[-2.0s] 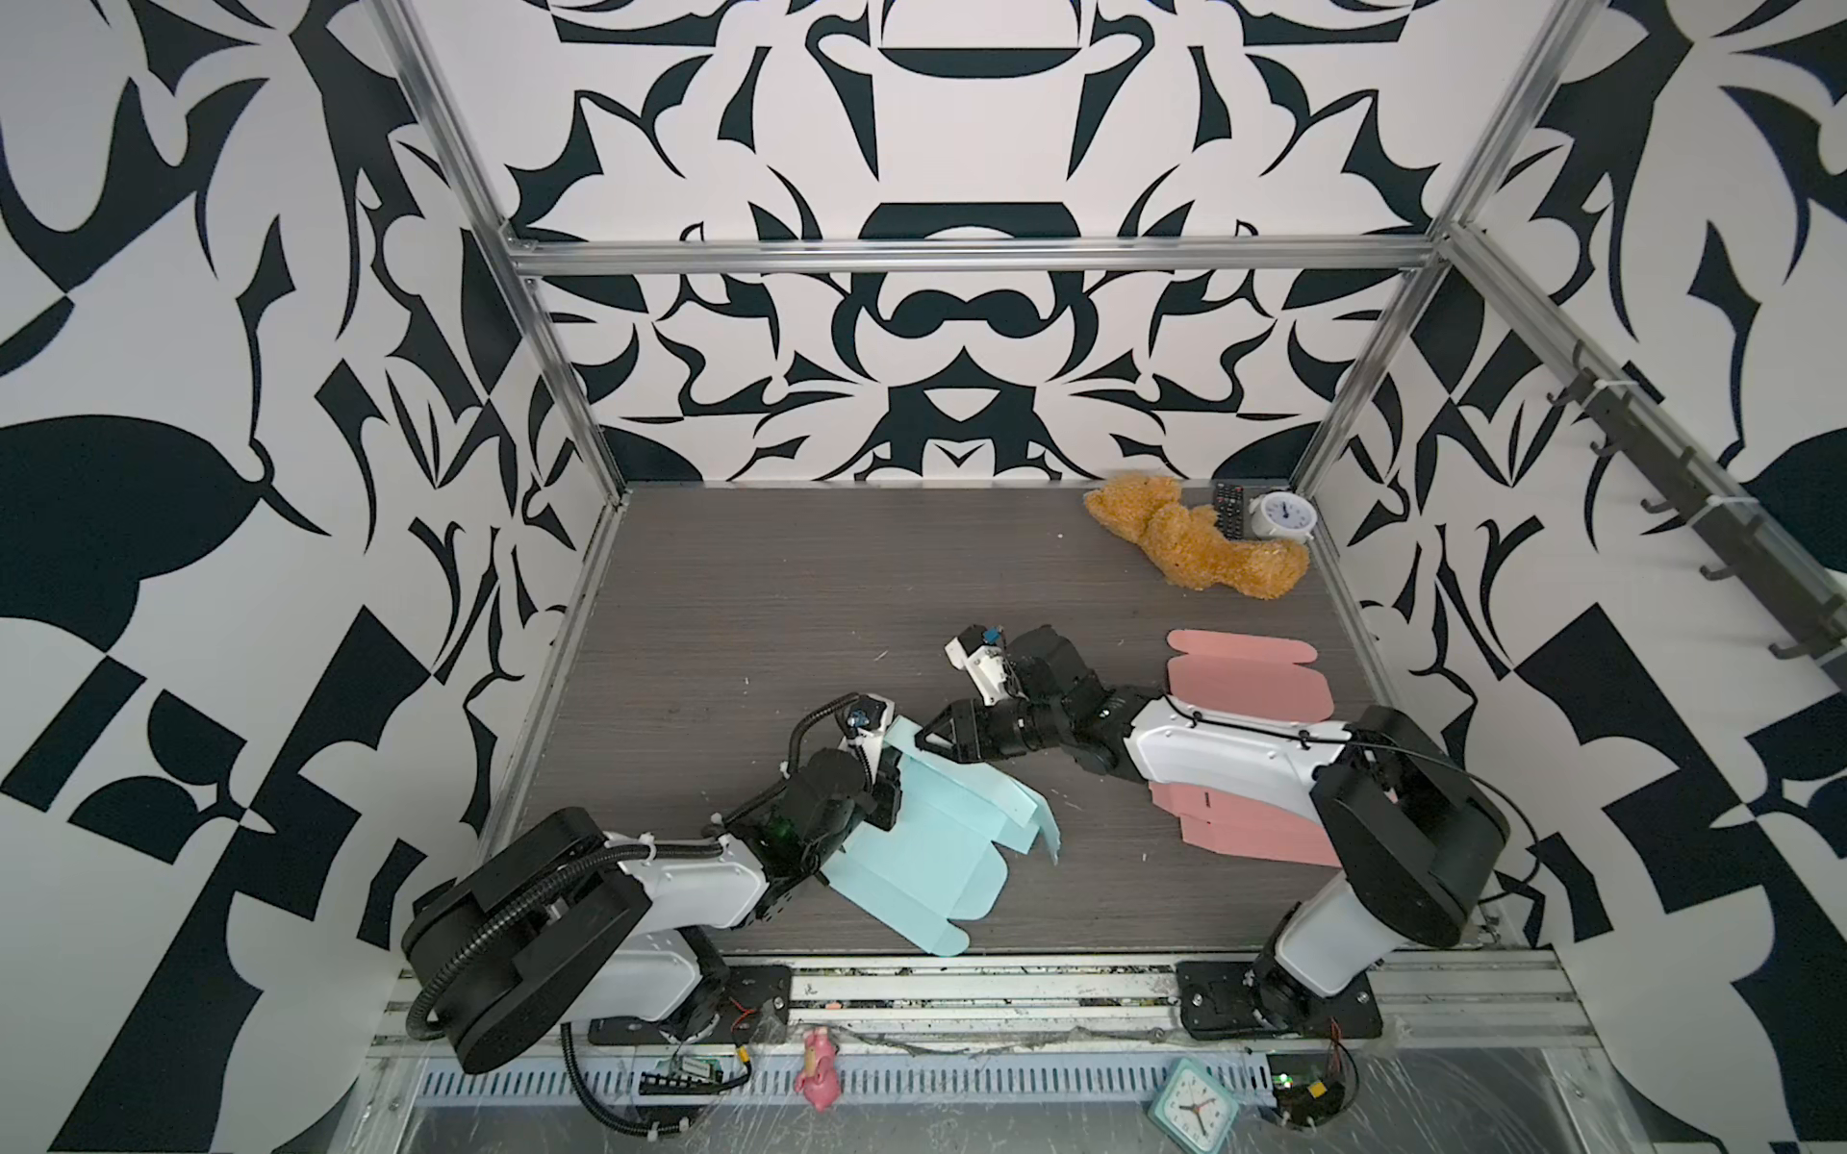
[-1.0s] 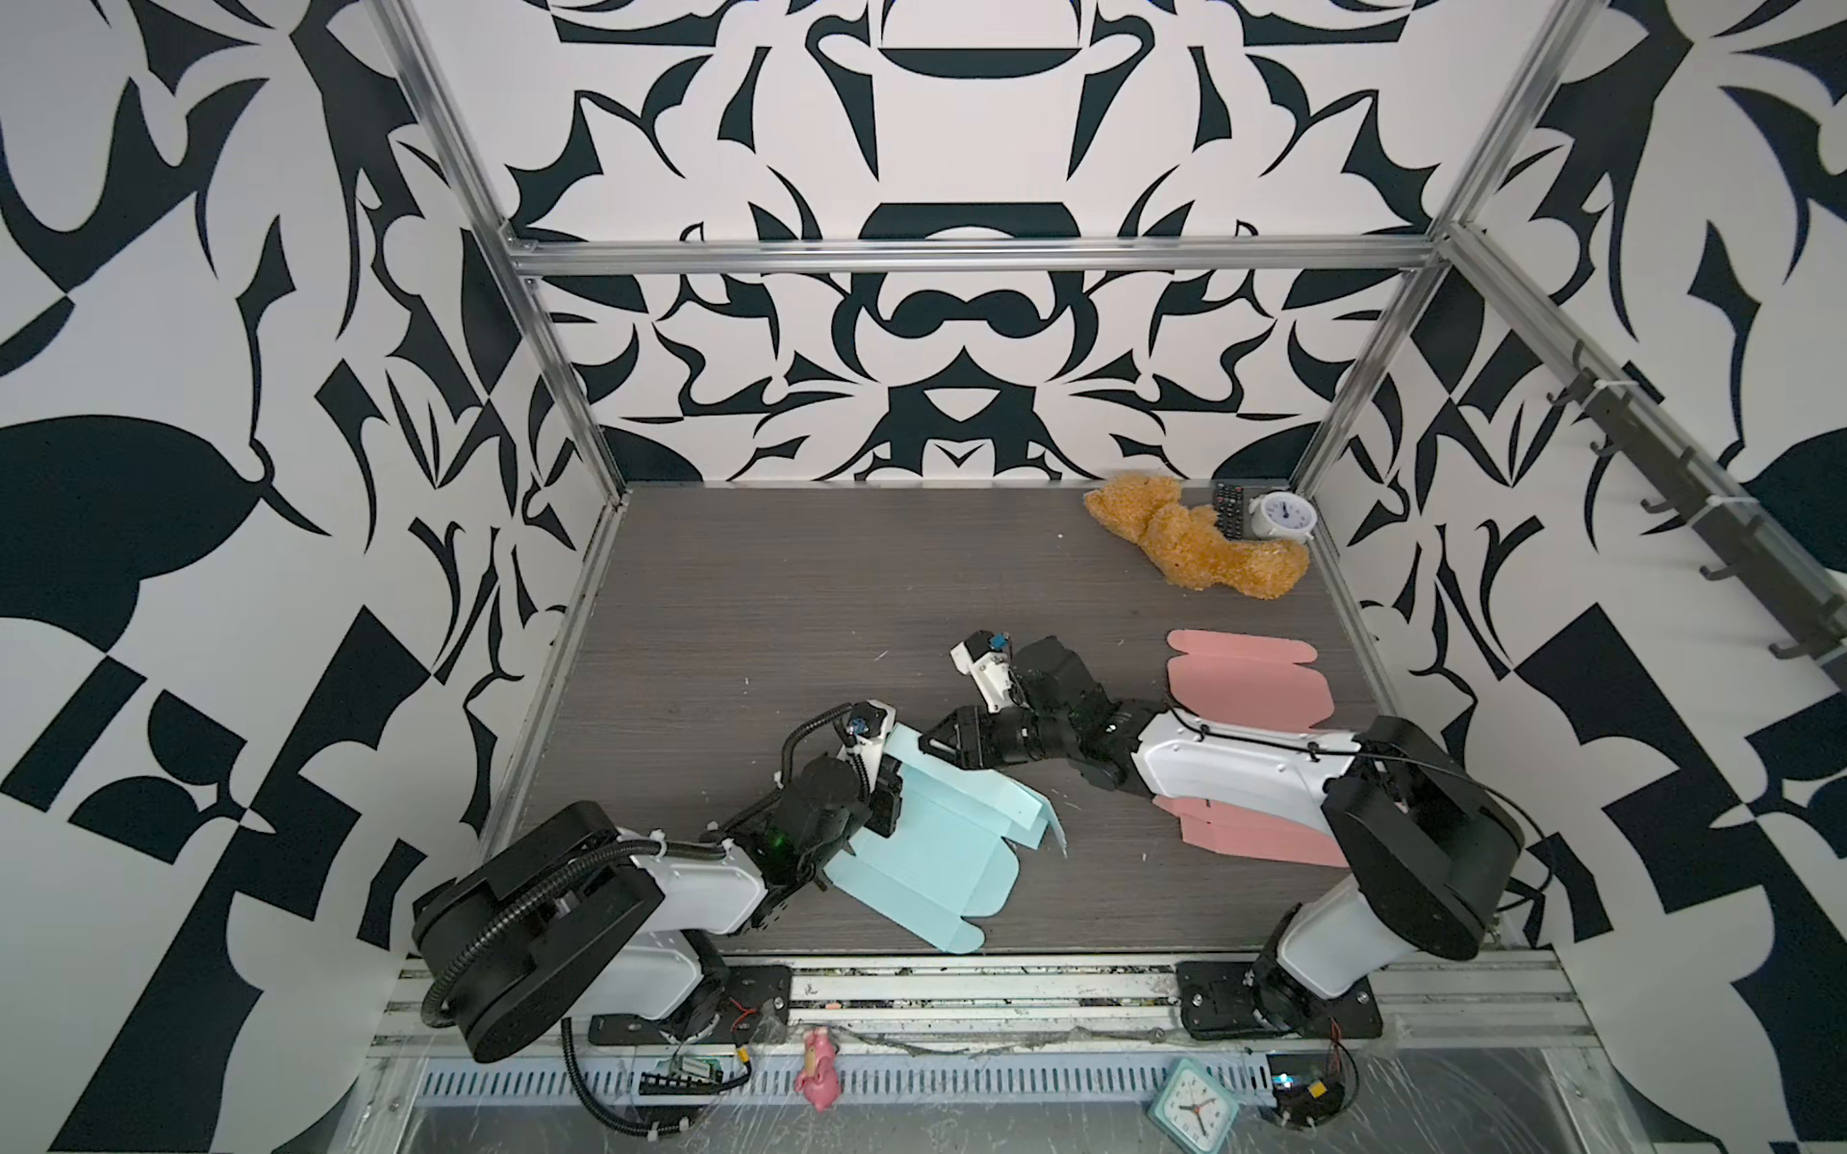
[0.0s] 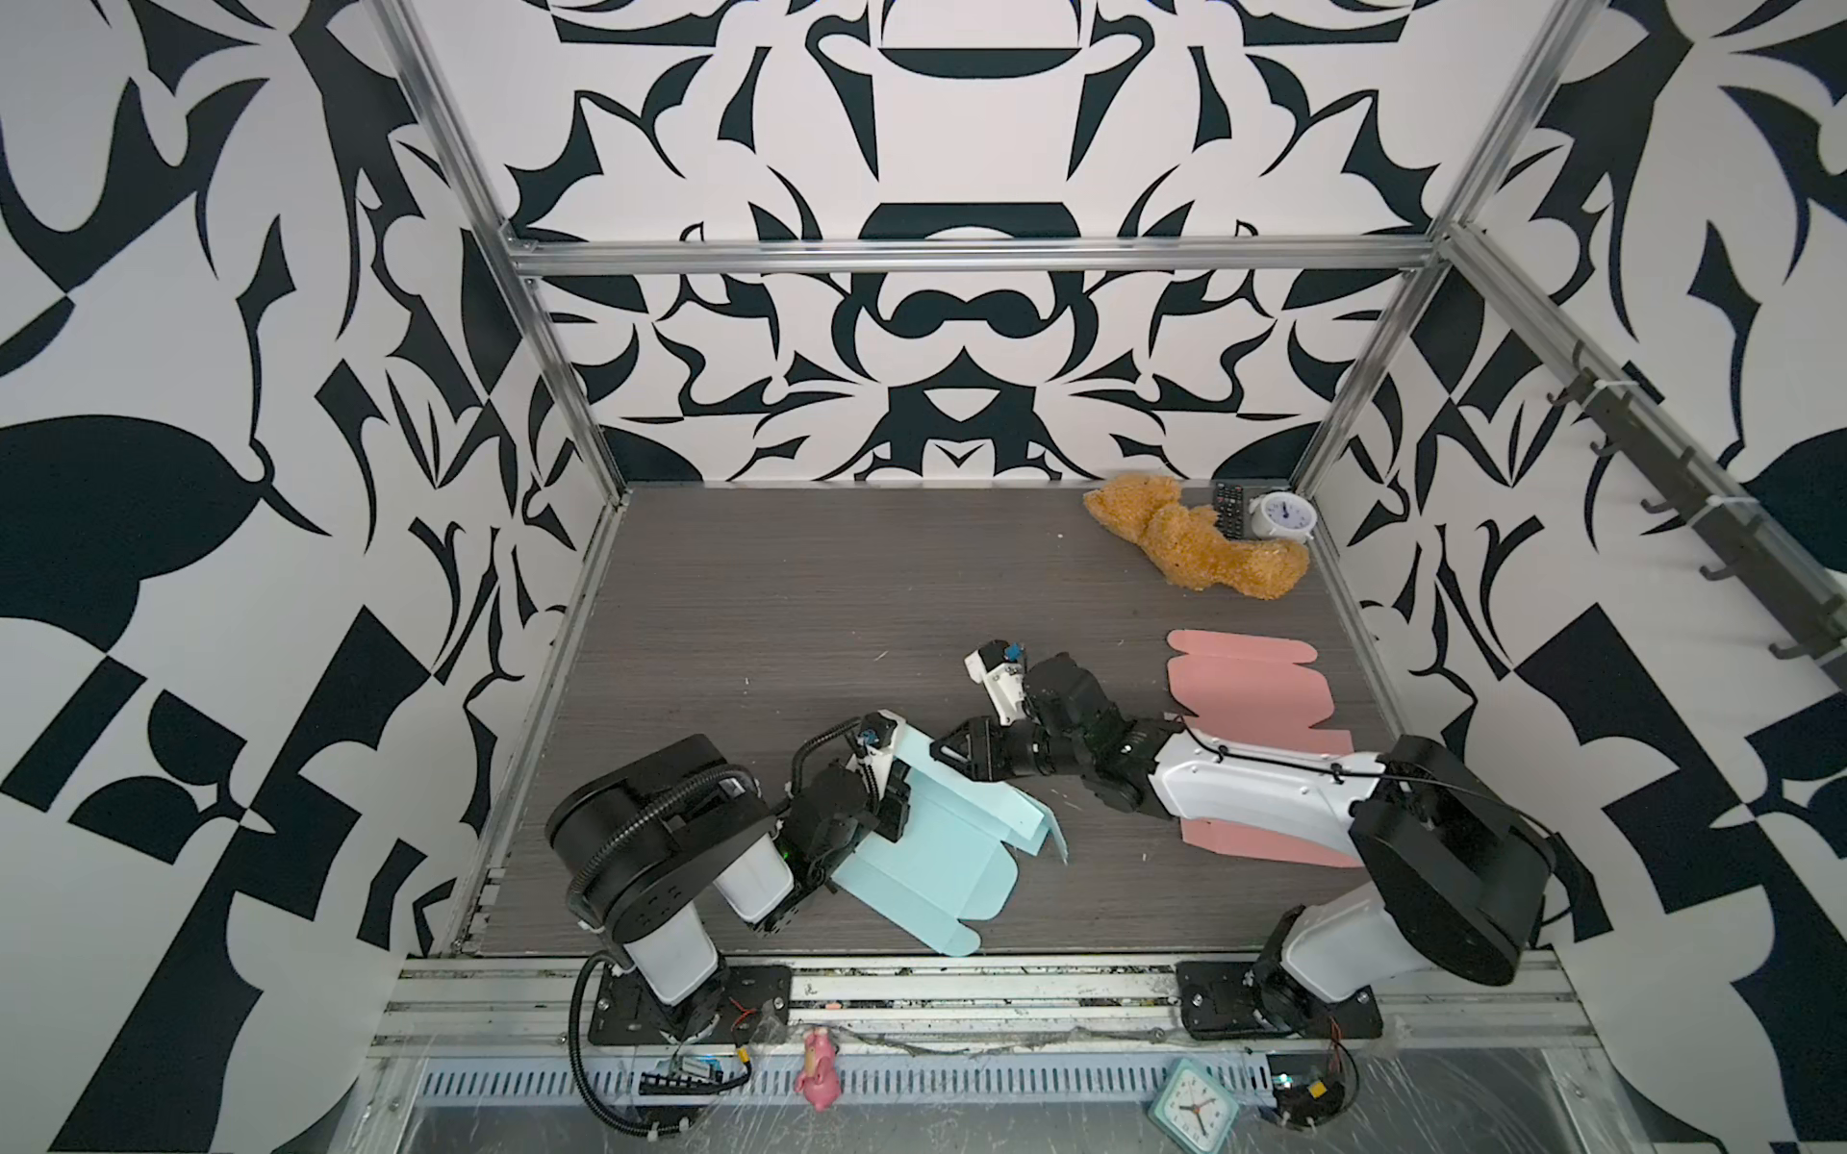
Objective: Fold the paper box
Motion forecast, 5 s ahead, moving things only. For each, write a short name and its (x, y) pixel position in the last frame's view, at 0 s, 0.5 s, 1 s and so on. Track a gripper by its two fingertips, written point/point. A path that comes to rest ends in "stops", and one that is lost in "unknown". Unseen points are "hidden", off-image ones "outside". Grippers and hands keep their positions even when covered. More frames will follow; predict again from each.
robot's left gripper: (904, 752)/(908, 754) (892, 750)/(911, 760) (891, 741)/(910, 751) (896, 743)/(903, 747) (895, 745)/(900, 748) (893, 742)/(902, 746) (901, 742)/(909, 745) (896, 740)/(901, 742) (872, 735)/(878, 736) stops
robot's right gripper: (931, 753)/(947, 751) (944, 769)/(961, 767) (946, 766)/(964, 764) (942, 763)/(960, 762) (935, 753)/(952, 759) (933, 753)/(948, 759) (939, 757)/(959, 761) (965, 744)/(989, 739) (1016, 728)/(1020, 726) stops

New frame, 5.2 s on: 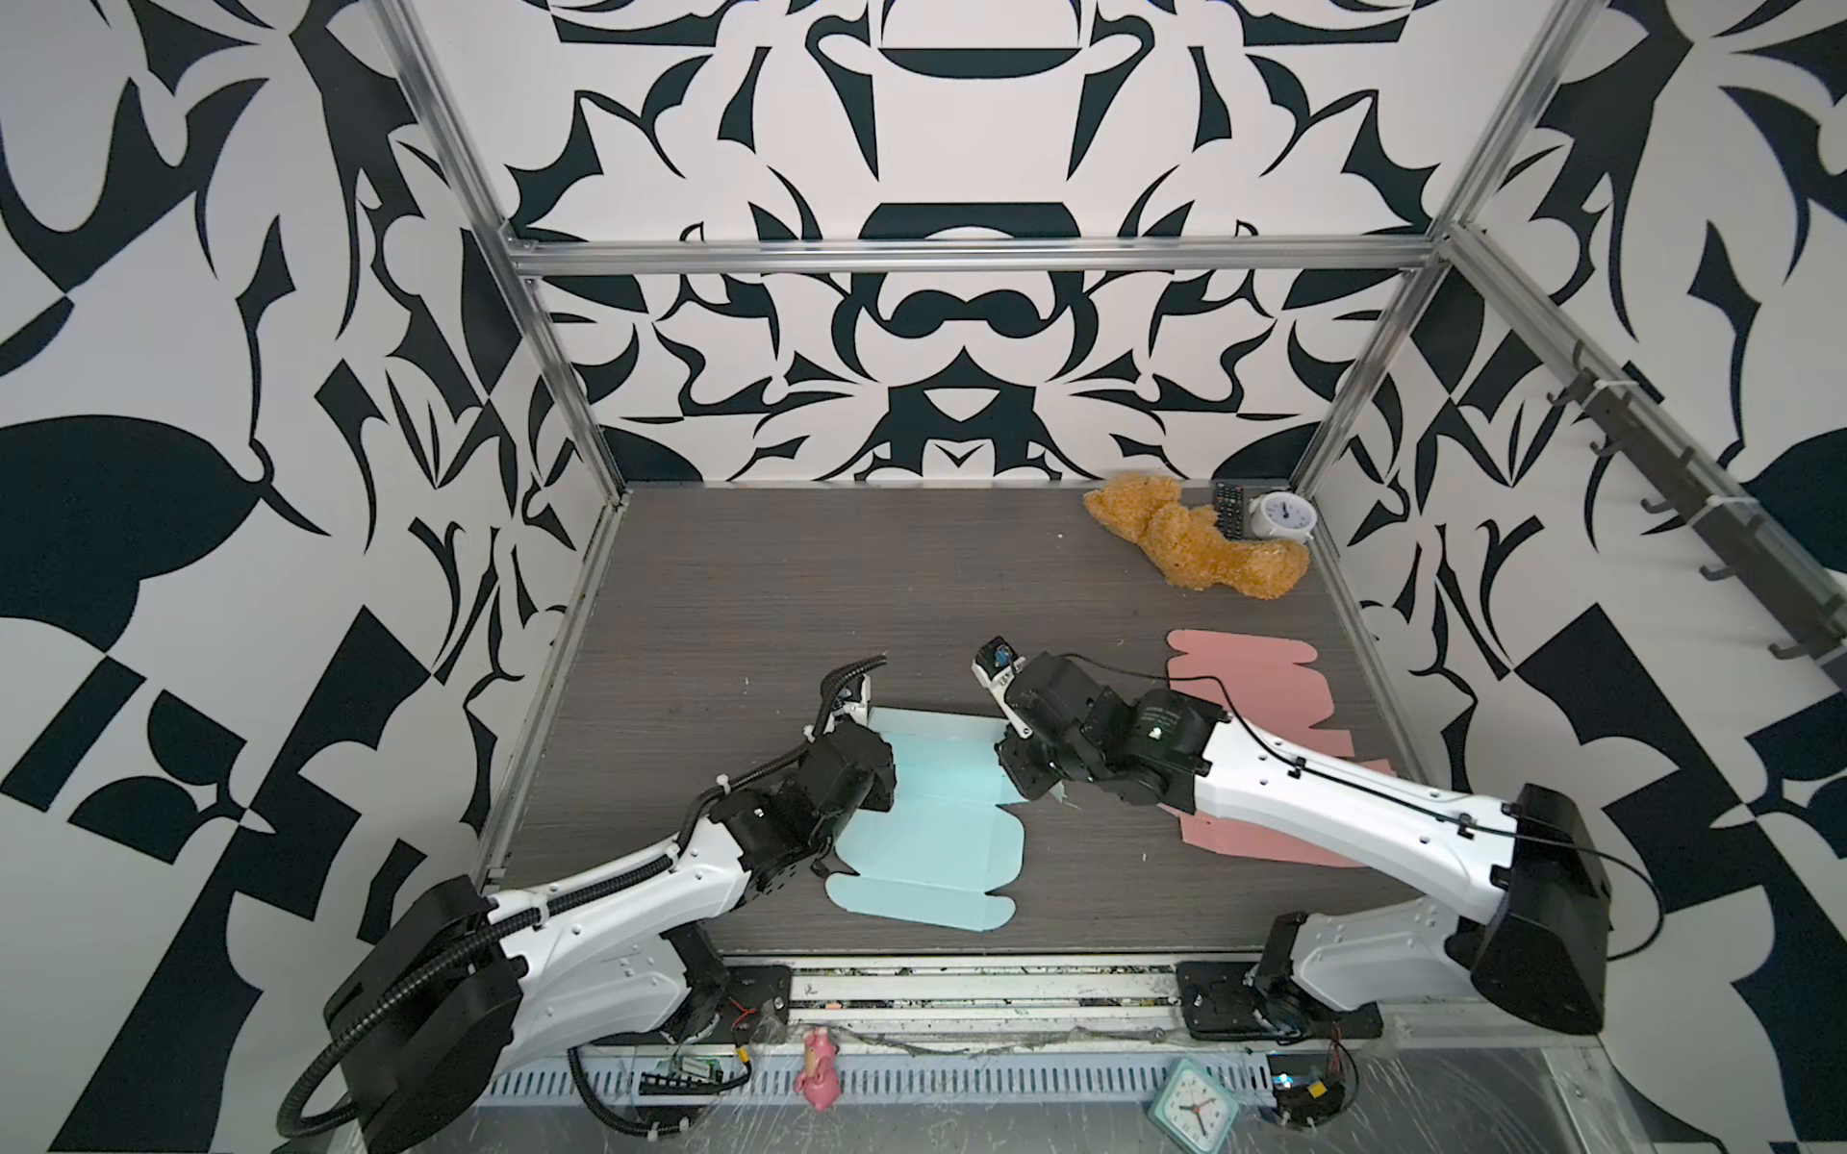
light blue paper box: (932, 814) (932, 811) (930, 802) (927, 780) (926, 775) (924, 777) (923, 779) (921, 779) (908, 775) (903, 784) (903, 798)
robot's left gripper: (870, 737)/(875, 737) (869, 735)/(875, 736) (861, 735)/(867, 735) (848, 722)/(854, 721) (845, 724)/(850, 723) (847, 723)/(851, 722) (846, 727)/(851, 726) (844, 730)/(849, 729) (828, 727)/(832, 726) (820, 736)/(825, 735) (833, 748)/(838, 747)

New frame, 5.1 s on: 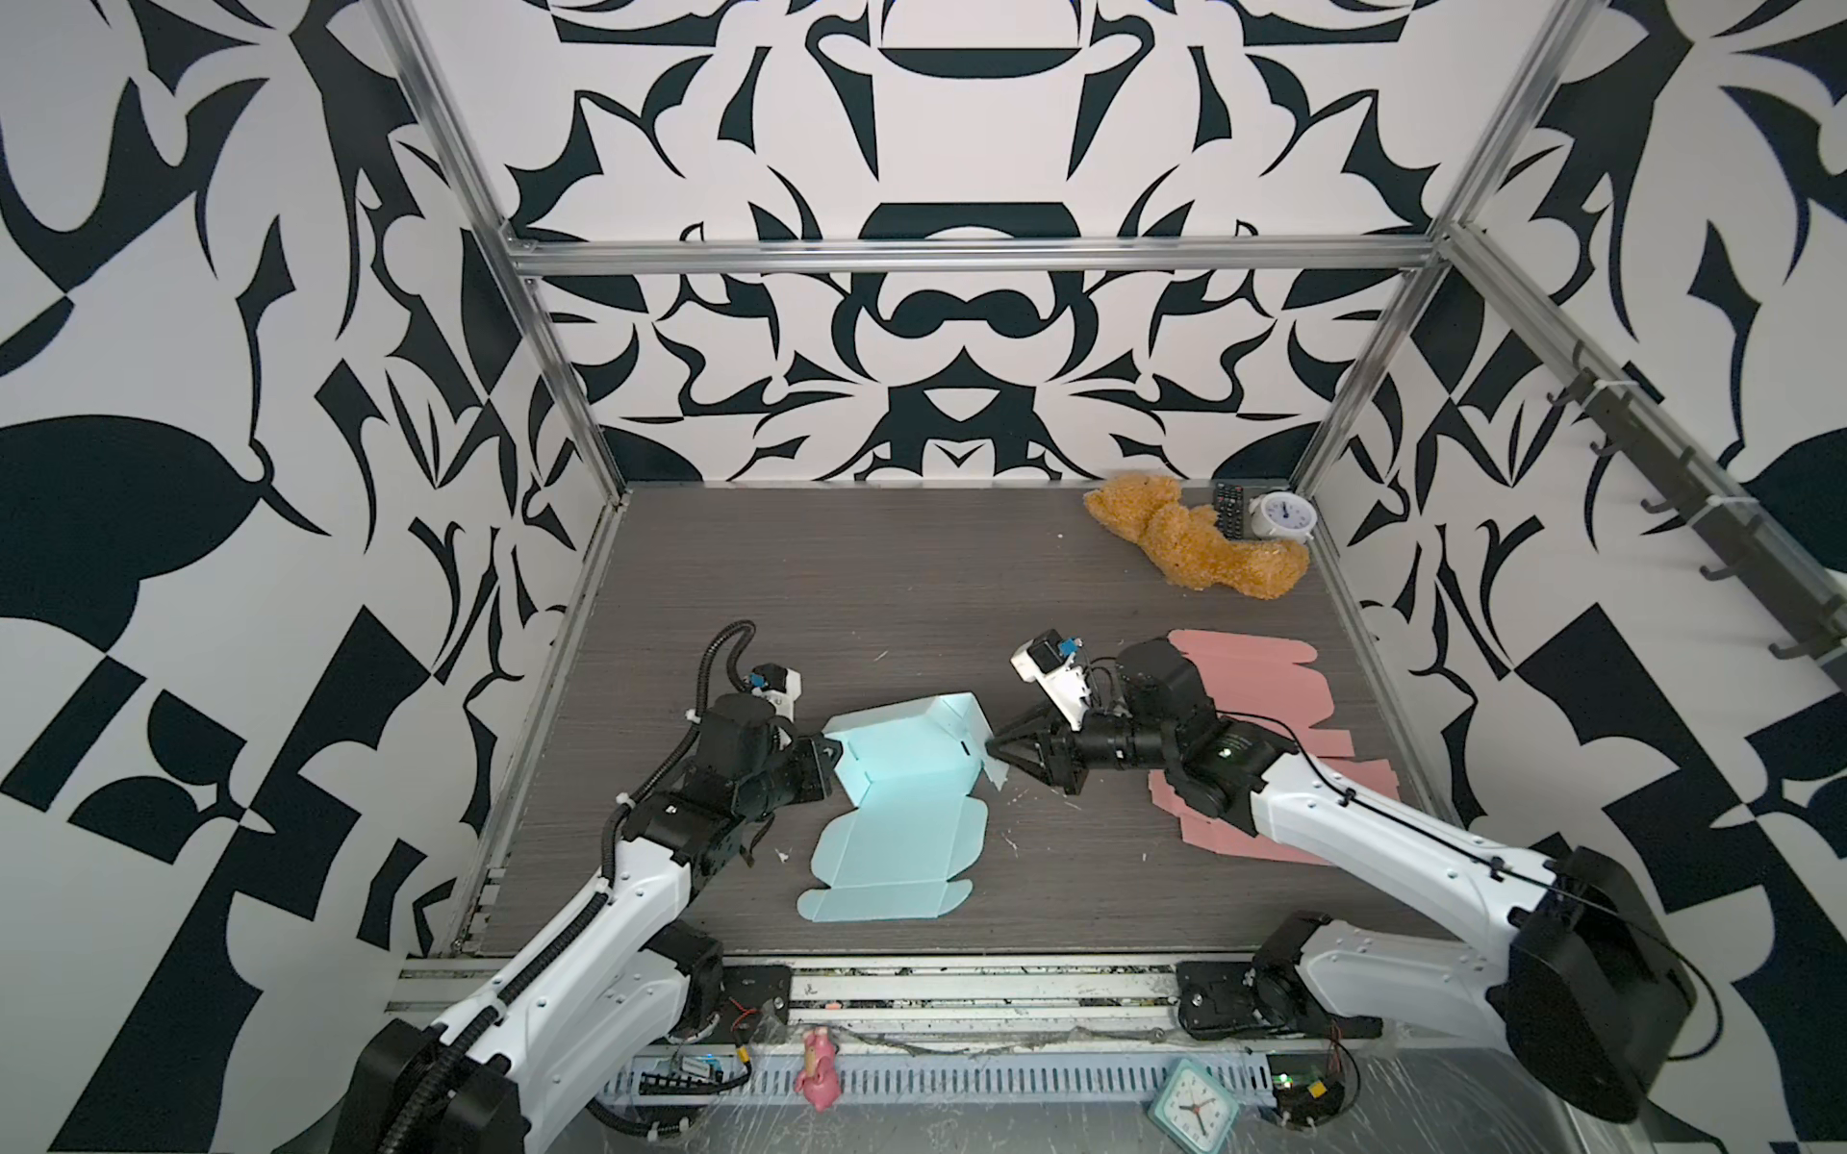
robot's right gripper: (987, 749)/(995, 735) (977, 755)/(984, 743) (957, 763)/(966, 749) (937, 762)/(952, 744) (922, 748)/(944, 725) (911, 726)/(934, 702) (919, 708)/(932, 693) stops

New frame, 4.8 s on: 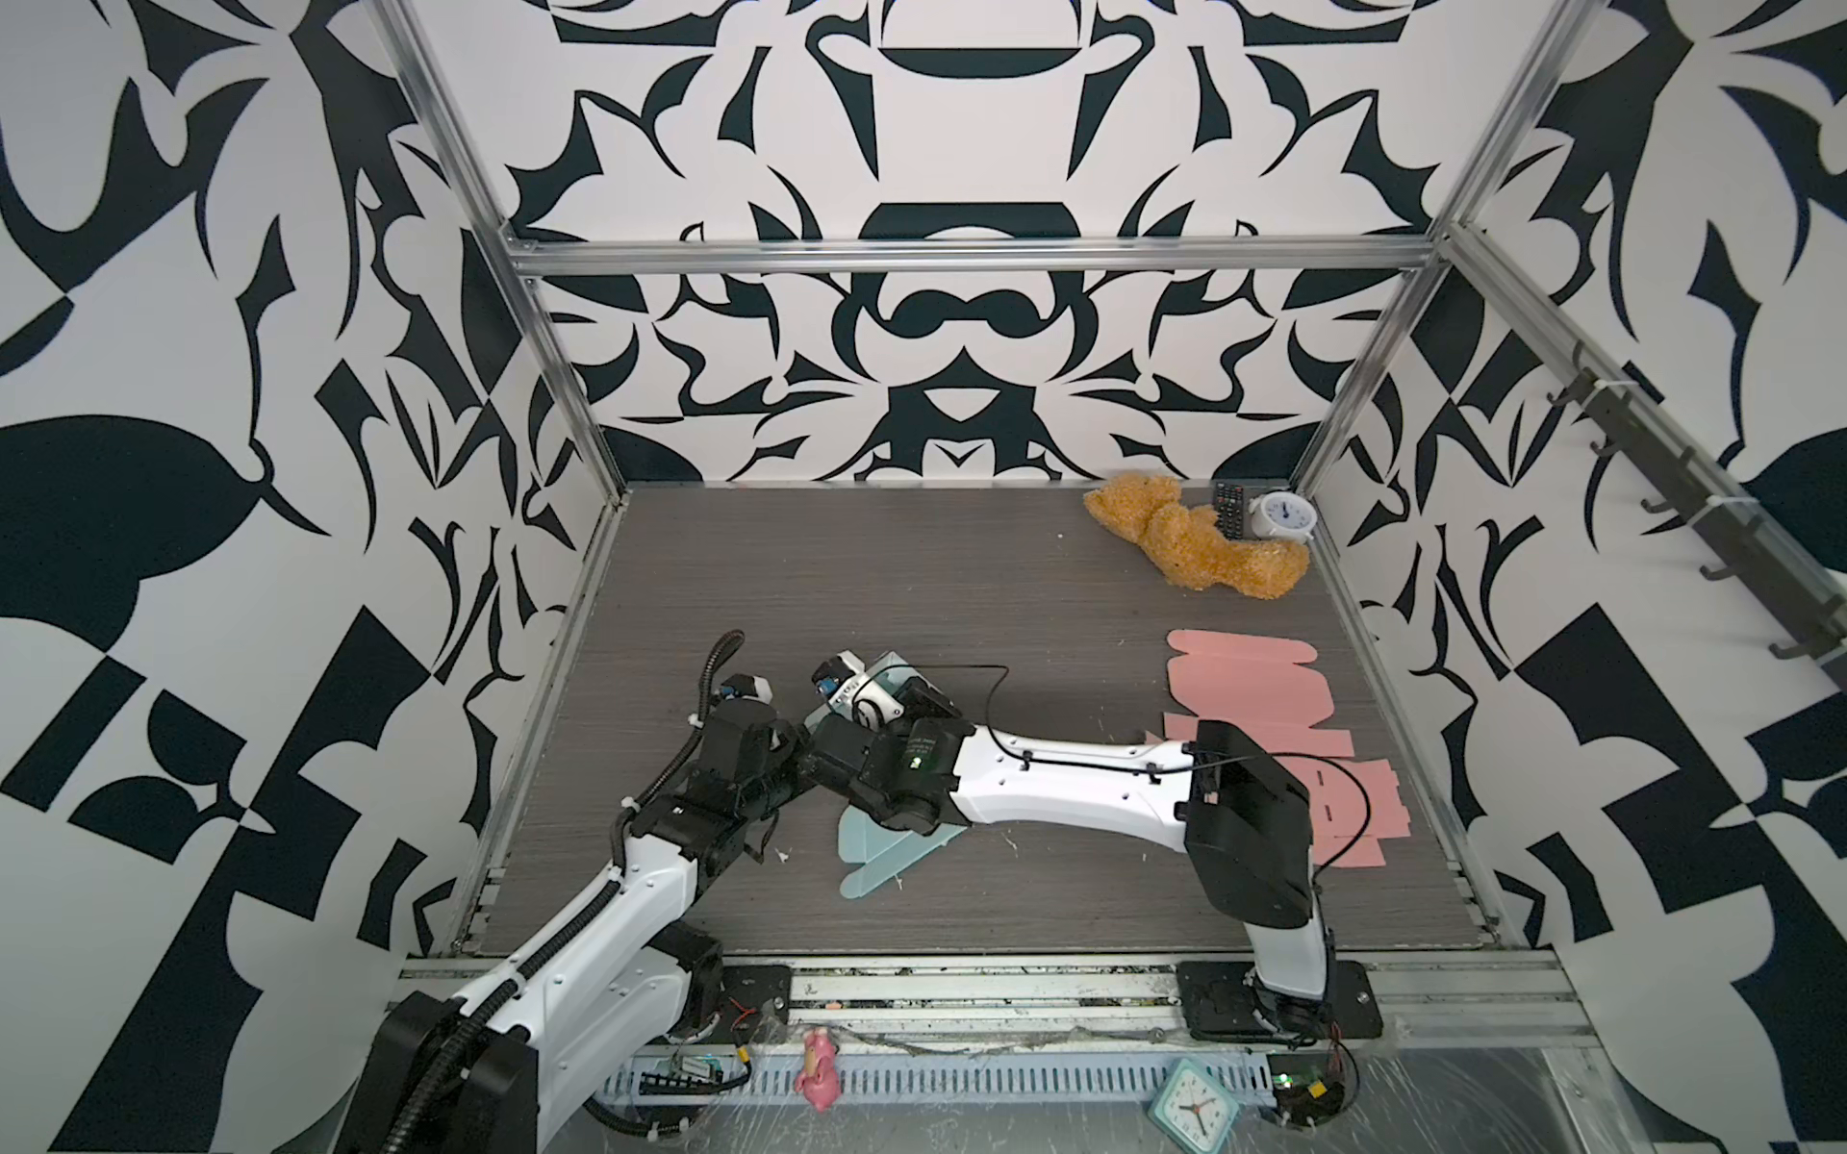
light blue paper box: (889, 773) (884, 782) (893, 786) (906, 795) (911, 799) stops
robot's left gripper: (820, 746)/(824, 744) (818, 745)/(822, 743) (821, 734)/(825, 733) (860, 734)/(865, 735) (881, 729)/(886, 731) (890, 715)/(895, 716) (887, 716)/(899, 719) (877, 738)/(900, 746) (855, 765)/(887, 770) (831, 796)/(876, 796) (822, 799)/(886, 798)
robot's right gripper: (914, 687)/(918, 683) (905, 730)/(928, 700) (914, 722)/(970, 679) (933, 693)/(981, 675) (916, 721)/(963, 706) (921, 744)/(962, 730) (928, 757)/(970, 742) (938, 756)/(986, 731) (922, 766)/(972, 726) stops

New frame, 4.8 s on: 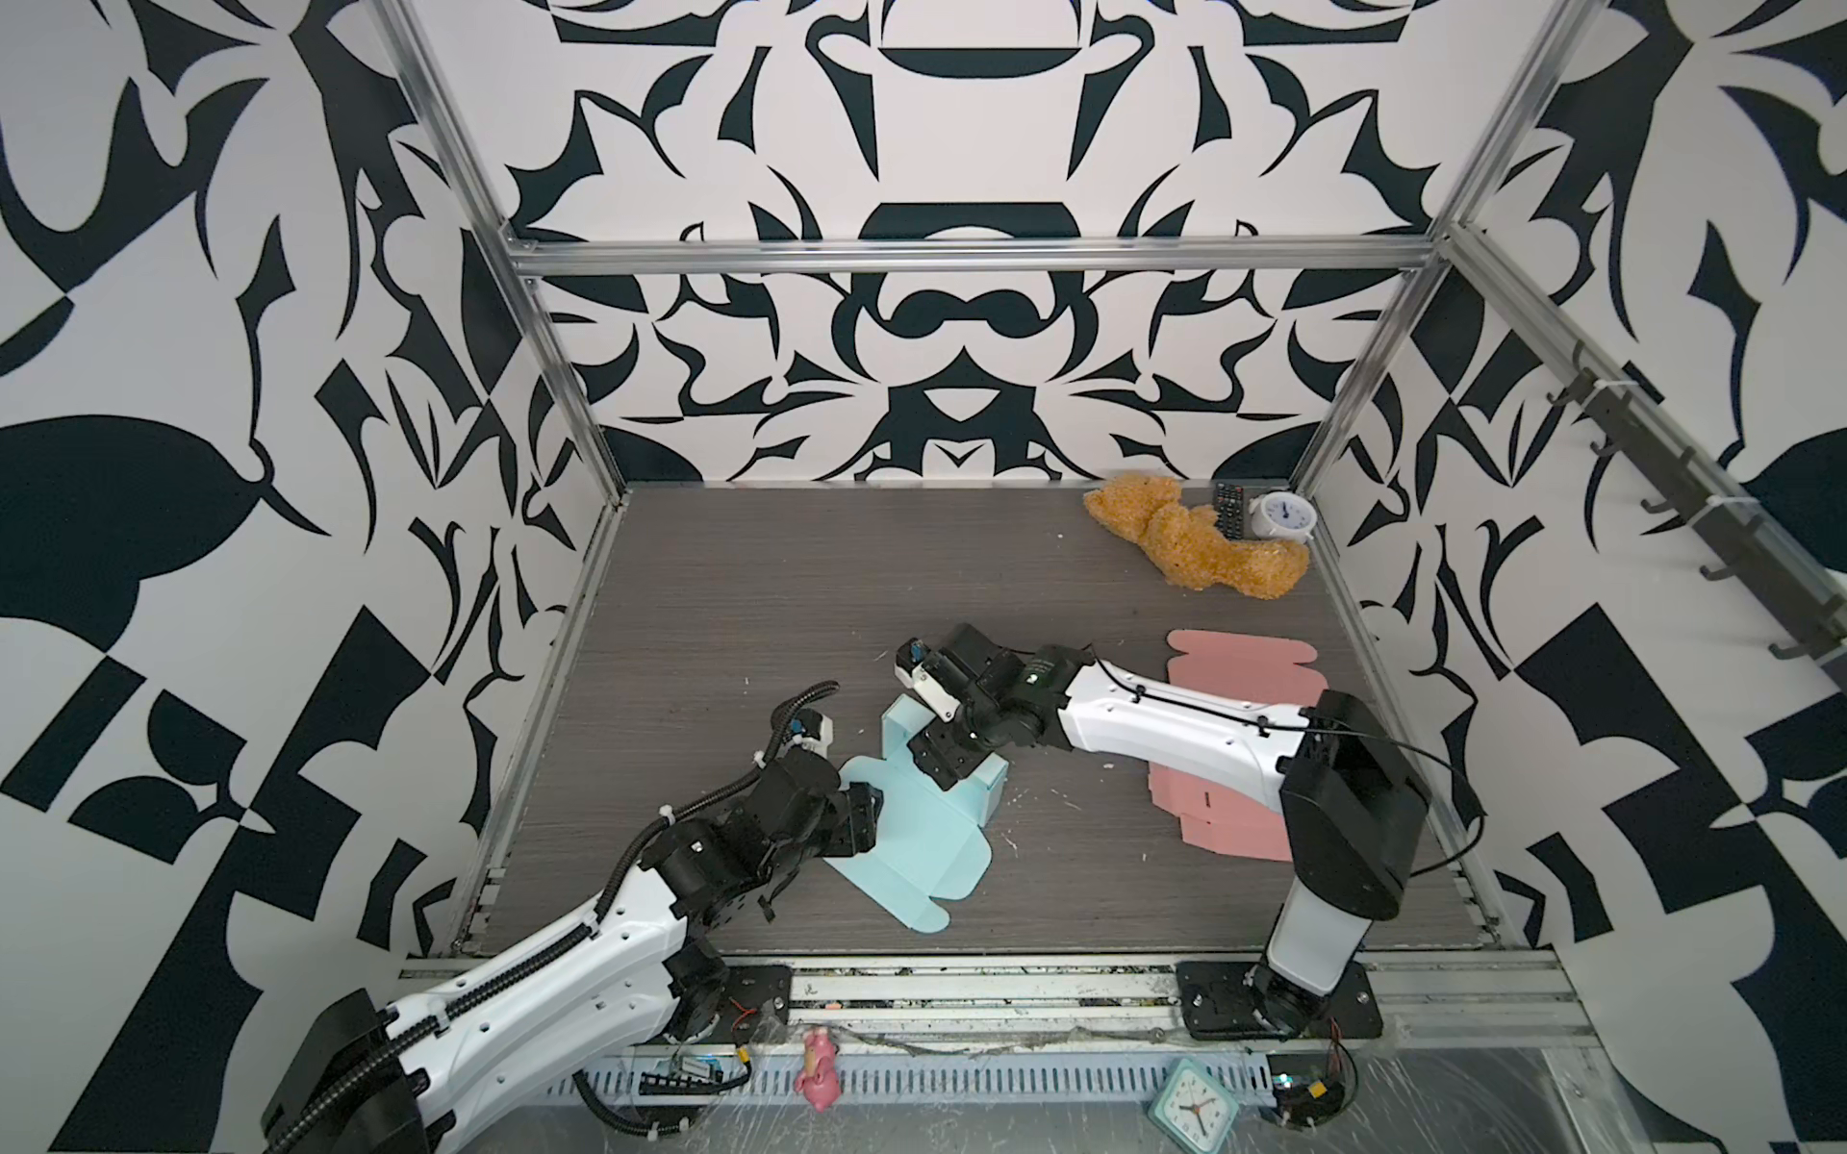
light blue paper box: (918, 811) (918, 811) (920, 807) (926, 791) (934, 770) (935, 763) (932, 757) (929, 753) (929, 758) (936, 752) (948, 744)
robot's left gripper: (827, 799)/(880, 798) (823, 790)/(889, 788) (821, 783)/(890, 782) (821, 778)/(893, 777) (816, 776)/(889, 770) (813, 810)/(871, 784) (856, 801)/(882, 786) (866, 790)/(876, 784) (869, 788)/(872, 786) (873, 772)/(876, 770) (896, 744)/(899, 744)
robot's right gripper: (918, 764)/(964, 721) (918, 764)/(959, 725) (920, 743)/(956, 716) (934, 729)/(963, 715) (952, 711)/(977, 707) (957, 703)/(979, 701) (957, 700)/(978, 699) (956, 698)/(977, 697) (961, 707)/(995, 703) (995, 706)/(1042, 690) (997, 702)/(1039, 668)

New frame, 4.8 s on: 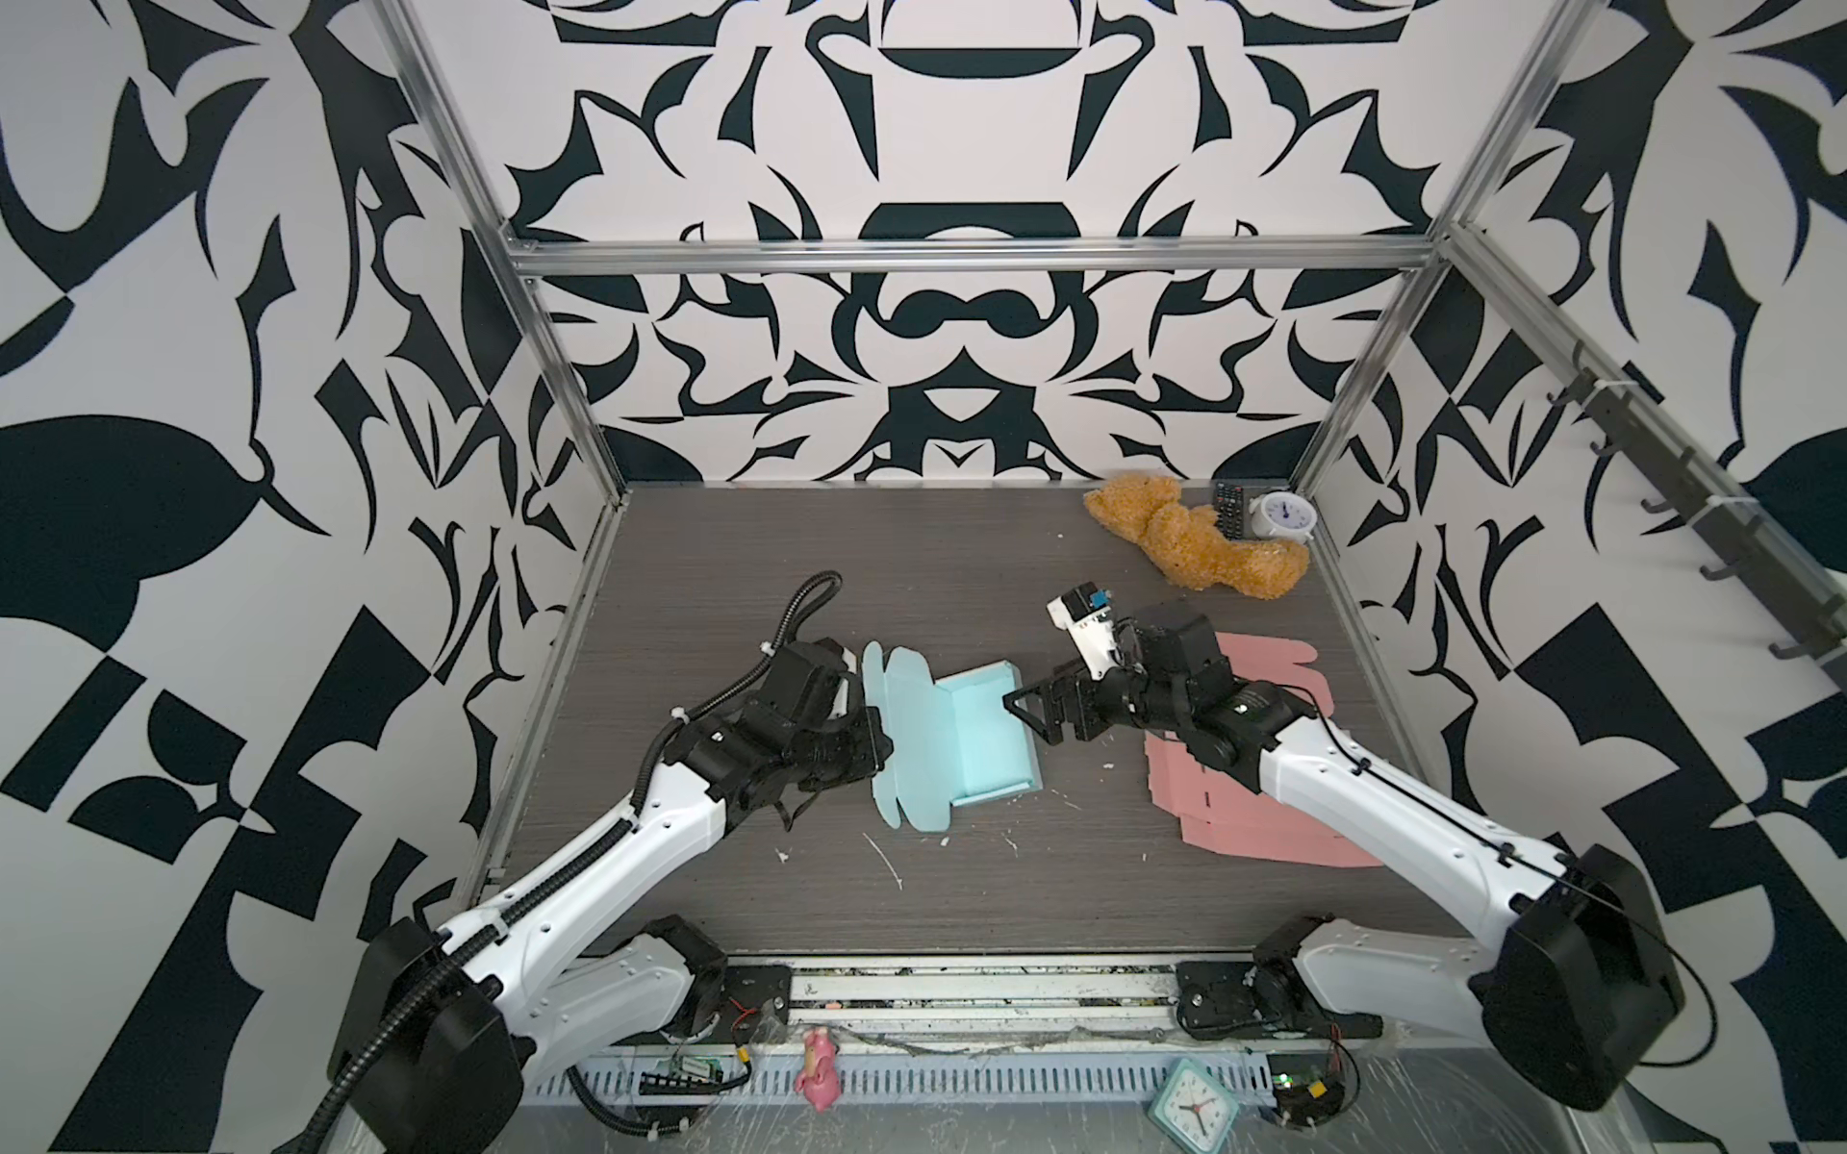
light blue paper box: (947, 739) (950, 753) (954, 767) (951, 775) (945, 777) (940, 779) (933, 782) (931, 782) (944, 769) stops
robot's left gripper: (887, 747)/(890, 746) (900, 743)/(903, 743) (908, 746)/(910, 747) (914, 758)/(916, 759) (906, 756)/(908, 757) (893, 751)/(896, 753) (886, 745)/(892, 748) (860, 741)/(901, 763) (838, 748)/(900, 769) (859, 746)/(895, 757) (868, 750)/(886, 755)
robot's right gripper: (1005, 701)/(1053, 675) (986, 712)/(1017, 664) (974, 734)/(987, 671) (967, 723)/(973, 668) (967, 714)/(970, 678) (963, 721)/(965, 697) (963, 715)/(963, 708) (978, 713)/(978, 711) (1002, 710)/(1003, 709) (1014, 709)/(1015, 708) (1018, 711)/(1019, 710)

